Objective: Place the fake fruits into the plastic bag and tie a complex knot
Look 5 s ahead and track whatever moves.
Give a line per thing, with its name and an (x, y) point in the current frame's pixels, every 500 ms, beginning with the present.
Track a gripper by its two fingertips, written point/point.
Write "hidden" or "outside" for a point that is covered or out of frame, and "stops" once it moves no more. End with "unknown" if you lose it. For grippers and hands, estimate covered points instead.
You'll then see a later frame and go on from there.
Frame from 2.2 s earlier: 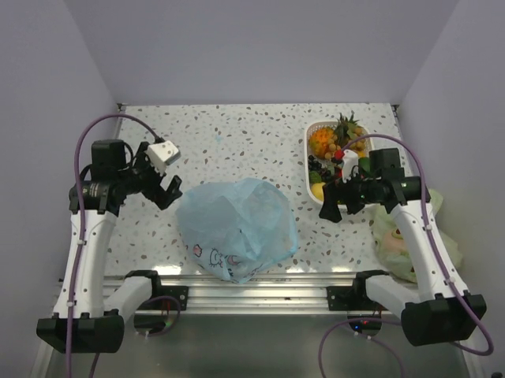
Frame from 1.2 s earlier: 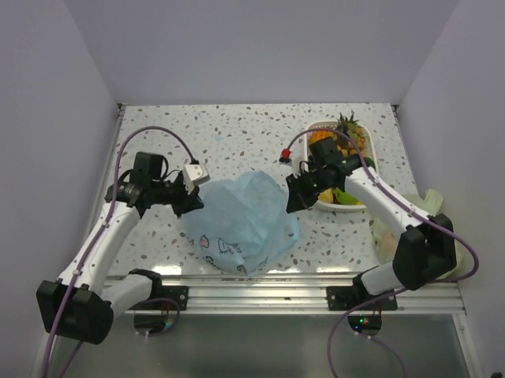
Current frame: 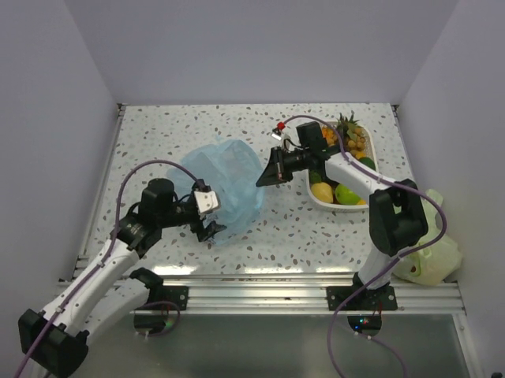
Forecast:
light blue plastic bag: (217, 189) (217, 192) (229, 169) (233, 166) stops
tan longan bunch: (346, 147) (346, 147) (346, 147) (346, 147) (346, 147) (346, 147) (345, 147) (340, 146) (301, 157) (263, 167) (237, 168)
robot's left gripper: (218, 198)/(226, 225) (232, 196)/(235, 205) (207, 164)/(207, 164) (213, 175)/(213, 175) (220, 167)/(220, 167) (220, 165)/(220, 165) (220, 165)/(220, 165) (220, 164)/(220, 164) (222, 162)/(222, 162) (226, 163)/(226, 163) (229, 163)/(229, 163)
robot's right gripper: (257, 184)/(257, 184) (258, 189)/(258, 189) (278, 158)/(278, 158) (266, 154)/(283, 143) (321, 133)/(343, 124) (347, 137)/(362, 135) (339, 133)/(351, 132) (347, 124)/(348, 124) (318, 137)/(319, 137) (260, 153)/(260, 153) (225, 148)/(231, 147)

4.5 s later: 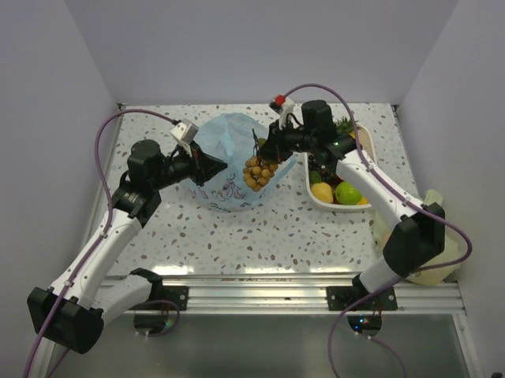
tan longan bunch: (260, 168) (235, 168) hidden hidden hidden hidden hidden hidden hidden hidden hidden
green apple: (348, 192) (348, 192) (348, 192) (348, 192) (348, 192) (347, 186) (344, 173) (309, 163) (242, 158) (231, 173) (230, 175)
robot's right gripper: (258, 153)/(258, 153) (222, 151)/(231, 149) (234, 163)/(251, 155) (324, 157)/(346, 145) (344, 204)/(366, 195) (338, 198)/(361, 192) (339, 193)/(357, 188) (301, 164)/(316, 157) (233, 163)/(248, 159) (237, 156)/(256, 147) (326, 159)/(349, 144)

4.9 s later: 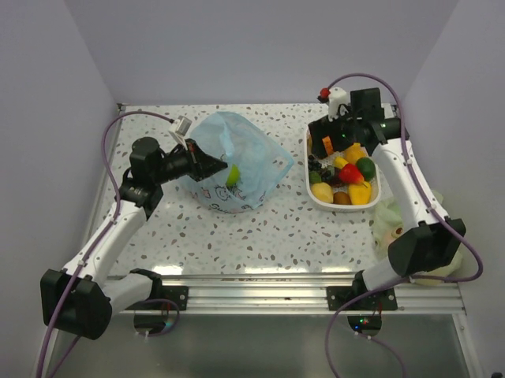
red fruit: (351, 174) (351, 174) (352, 175) (311, 168) (270, 161) (228, 155) stops
robot's right gripper: (313, 151)/(336, 138) (347, 178)/(365, 158) (345, 184)/(358, 169) (335, 159)/(347, 148) (257, 157)/(267, 151) (225, 152)/(242, 148) (299, 131)/(323, 123) (344, 126)/(365, 137) (336, 123)/(350, 141) (336, 127)/(342, 137) (342, 123)/(343, 123)

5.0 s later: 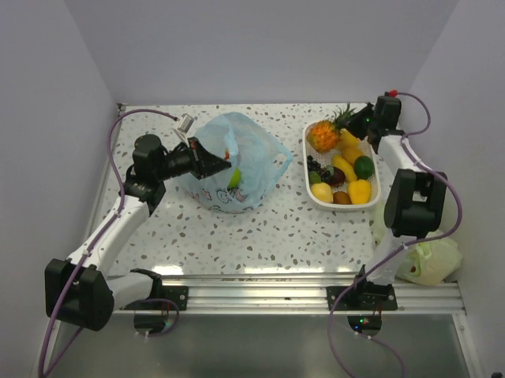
light blue plastic bag: (232, 163) (232, 163) (232, 163) (227, 165) (222, 165) stops
small orange pineapple: (330, 132) (324, 128) (271, 146) (238, 172) (224, 185) stops
pale yellow pear: (321, 192) (321, 192) (321, 192) (321, 192) (321, 192) (321, 192) (321, 192) (321, 191) (320, 191) (323, 189) (329, 185)
robot's right gripper: (342, 123)/(343, 123) (341, 122)/(341, 122) (280, 131)/(281, 131) (221, 154)/(221, 154) (219, 158)/(236, 161) (293, 145)/(314, 136) (325, 197)/(343, 188) (321, 202)/(340, 196) (314, 189)/(335, 186) (315, 192)/(337, 191) (319, 192)/(338, 190)

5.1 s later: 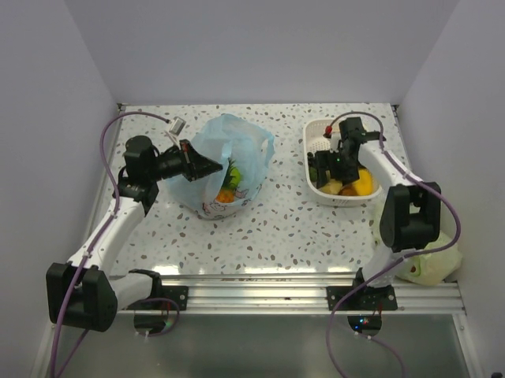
white plastic basket: (342, 161) (331, 171) stops
pale yellow pear: (330, 184) (316, 152) (276, 153) hidden (235, 163) stops
yellow bell pepper: (362, 182) (343, 196) (335, 199) hidden (335, 199) (335, 199) (335, 199) (335, 199) (337, 195) (341, 185) (283, 159)
dark grape bunch: (317, 166) (307, 177) stops
brown kiwi: (348, 191) (320, 198) (315, 202) stops
dark green avocado: hidden (355, 171) (349, 183) hidden (349, 184) (349, 183) (350, 183) (350, 183) hidden hidden (344, 178)
yellow banana: hidden (335, 172) (328, 170) hidden (327, 169) (328, 169) (328, 169) (328, 169) (326, 168) (324, 164) (322, 164)
robot's right gripper: (319, 187)/(339, 184) (307, 155)/(327, 151) (266, 154)/(283, 153) (211, 156)/(228, 156) (233, 152)/(254, 148) (287, 148)/(309, 144) (332, 180)/(350, 174) (329, 198)/(350, 191) (326, 207)/(346, 202) (334, 191)/(351, 187) (284, 162)/(298, 157)

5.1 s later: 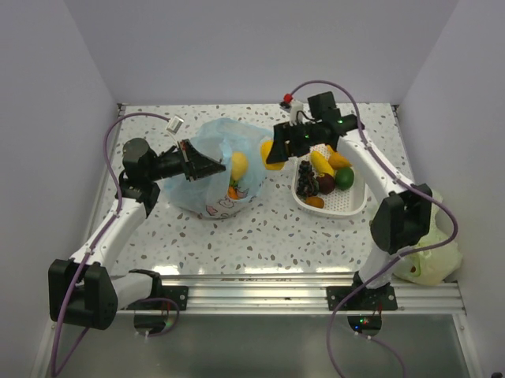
light blue plastic bag: (219, 168) (218, 169) (218, 169) (219, 168) (221, 166) (234, 157) (235, 171) (234, 175) (236, 178) (239, 179) (241, 176)
white plastic basket: (331, 171) (331, 171) (331, 171) (331, 171) (331, 171) (331, 171) (331, 171) (331, 171) (337, 170) (347, 168) (351, 168)
green apple: (231, 179) (231, 179) (231, 179) (231, 179) (235, 176) (255, 169) (270, 200) (269, 203) stops
small orange pineapple: (230, 189) (230, 189) (230, 189) (230, 189) (232, 187) (239, 168) hidden hidden (241, 187) stops
pale yellow pear: (237, 165) (237, 167) (237, 165) (237, 165) (239, 162) (247, 146) hidden hidden hidden hidden hidden
yellow bell pepper: (272, 154) (232, 163) hidden hidden (224, 175) (221, 154) hidden hidden (225, 175) (244, 176) (255, 174)
dark grape bunch: (307, 179) (307, 179) (307, 179) (307, 179) (307, 179) (307, 179) (307, 179) (307, 179) (315, 180) (327, 182) (332, 183)
brown kiwi: (314, 202) (314, 202) (314, 202) (314, 202) (314, 202) (314, 202) (314, 202) (314, 202) (325, 202) (340, 202) (347, 202)
dark purple round fruit: (325, 183) (325, 183) (325, 183) (325, 183) (325, 183) (325, 183) (325, 183) (325, 183) (334, 183) (345, 182) (349, 181)
dark green avocado: (344, 178) hidden (344, 178) (344, 178) (344, 178) (344, 178) (344, 178) (344, 178) hidden hidden (367, 171)
yellow banana: (322, 165) hidden (322, 165) (322, 165) (322, 165) (322, 165) (322, 165) (322, 165) (327, 165) (335, 165) (337, 165)
orange-yellow mango: (342, 160) (342, 160) hidden (342, 160) (342, 160) (342, 160) (342, 160) (342, 160) hidden hidden (351, 156)
robot's left gripper: (225, 166)/(225, 166) (225, 165)/(225, 165) (225, 165)/(225, 165) (225, 165)/(225, 165) (224, 166)/(224, 166) (187, 130)/(187, 130) (159, 131)/(159, 131) (158, 173)/(158, 173) (164, 176)/(164, 176) (176, 176)/(176, 176) (177, 162)/(177, 162)
robot's right gripper: (269, 161)/(282, 156) (213, 177)/(229, 170) (235, 164)/(251, 156) (267, 143)/(287, 137) (270, 146)/(270, 146) (289, 106)/(289, 106) (298, 121)/(299, 120) (307, 159)/(308, 159) (288, 176)/(288, 176) (294, 184)/(295, 184) (315, 141)/(315, 141)

